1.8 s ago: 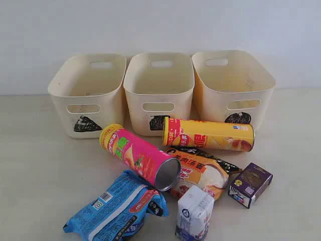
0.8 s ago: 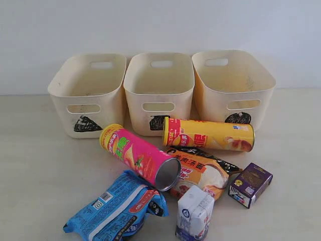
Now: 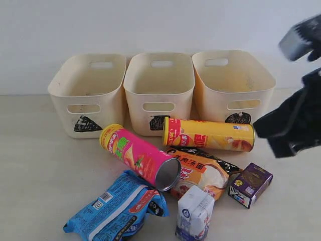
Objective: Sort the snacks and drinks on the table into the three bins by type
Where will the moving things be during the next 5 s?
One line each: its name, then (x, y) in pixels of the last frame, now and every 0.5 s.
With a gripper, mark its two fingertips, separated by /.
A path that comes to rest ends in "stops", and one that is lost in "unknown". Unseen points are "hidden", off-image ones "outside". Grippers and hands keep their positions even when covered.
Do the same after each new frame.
white milk carton: (195, 214) (195, 214) (195, 214) hidden hidden (190, 188) (173, 123) (155, 59) (154, 68) (147, 93) (146, 102)
robot's right gripper: (256, 129)/(256, 129) (217, 177)/(223, 167) (183, 219)/(209, 179) (179, 235)/(198, 201) (189, 238)/(200, 214) (187, 199)/(198, 174) (147, 91)/(167, 74) (147, 64)/(165, 54) (149, 72)/(166, 64) (143, 73)/(169, 62) (147, 72)/(173, 60)

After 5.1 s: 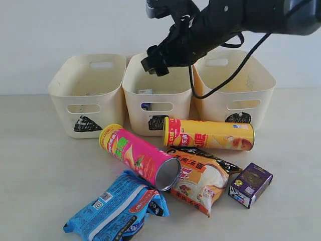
purple drink carton: (250, 185) (250, 185) (250, 185) (250, 185) (250, 185) (250, 185) (250, 185) (251, 186) (253, 184) (248, 151) (199, 93)
robot's right gripper: (150, 70)/(176, 58) (193, 97)/(194, 97) (272, 135)/(272, 135) (250, 180)/(271, 150) (240, 187)/(263, 154) (237, 197)/(259, 165) (235, 204)/(257, 173) (237, 200)/(256, 178) (239, 198)/(257, 174) (243, 162)/(264, 138) (185, 93)/(212, 73)

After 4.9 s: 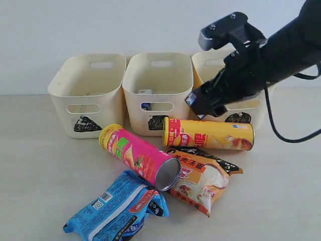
purple drink carton: (205, 100) (174, 67) (158, 65) hidden hidden hidden hidden hidden hidden hidden hidden
robot's right gripper: (194, 108)/(221, 89) (165, 73)/(192, 57) (151, 71)/(175, 57) (149, 73)/(173, 60) (145, 74)/(176, 59) (162, 73)/(163, 72) (190, 96)/(190, 96) (214, 125)/(214, 125) (180, 184)/(180, 184) (166, 240)/(156, 207) (133, 235)/(111, 176)

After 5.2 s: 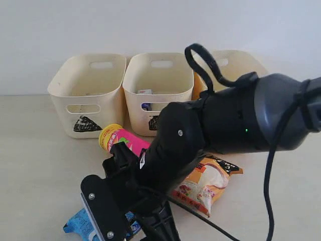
blue noodle packet: (117, 211) (119, 214) (120, 218) (121, 221) (105, 220) (88, 219) (82, 196) (82, 158) (104, 113) (199, 52) (232, 44)
pink chip can: (140, 157) (140, 157) (139, 157) (139, 158) (129, 165) (118, 172) (115, 175) stops
robot's right gripper: outside/(108, 190) (139, 240)/(110, 194) (128, 222)/(115, 204) (130, 226)/(119, 210) (102, 238)/(90, 220) (93, 218)/(84, 200) (86, 227)/(77, 208) (71, 215)/(67, 191) (107, 116)/(119, 98) (200, 53)/(213, 42) (226, 49)/(239, 42)

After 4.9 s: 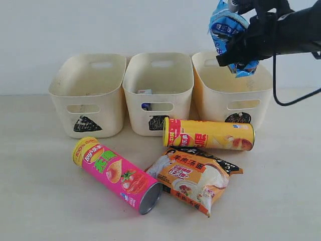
blue noodle packet: (233, 40) (227, 62) (221, 85) (220, 90) stops
orange noodle packet: (195, 178) (195, 178) (195, 178) (195, 178) (195, 178) (195, 178) (195, 178) (195, 178) (193, 176) (192, 175) (192, 172)
yellow chip can: (209, 135) (209, 135) (209, 135) (209, 135) (209, 135) (209, 135) (209, 135) (209, 135) (210, 134) (211, 133) (215, 132)
robot's right gripper: (227, 50)/(240, 43) (220, 58)/(232, 54) (210, 62)/(237, 55) (213, 62)/(238, 52) (244, 84)/(244, 84) (227, 143)/(227, 143) (206, 194)/(224, 159) (189, 193)/(207, 157) (186, 195)/(204, 159) (187, 199)/(204, 163) (193, 193)/(204, 166)

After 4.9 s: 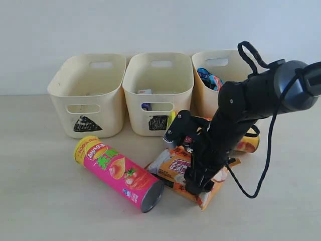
orange noodle packet: (191, 172) (197, 170) (203, 167) (197, 147) (159, 143) (111, 162) (197, 137) (221, 115) (222, 97) (222, 79) (222, 78)
pink chip can: (119, 174) (118, 175) (116, 176) (109, 182) stops
yellow chip can: (213, 132) (220, 131) (228, 131) (230, 140) (230, 148) (230, 158) (230, 161) (230, 156) (229, 149) (229, 142) (229, 147)
robot's right gripper: (191, 192)/(202, 165) (198, 191)/(206, 168) (206, 182)/(210, 163) (201, 159)/(205, 142) (174, 148)/(179, 132) (120, 181)/(122, 158) (219, 146)/(220, 128) (238, 85)/(252, 75) (219, 56)/(234, 52) (204, 69)/(234, 64) (239, 52)/(262, 45)

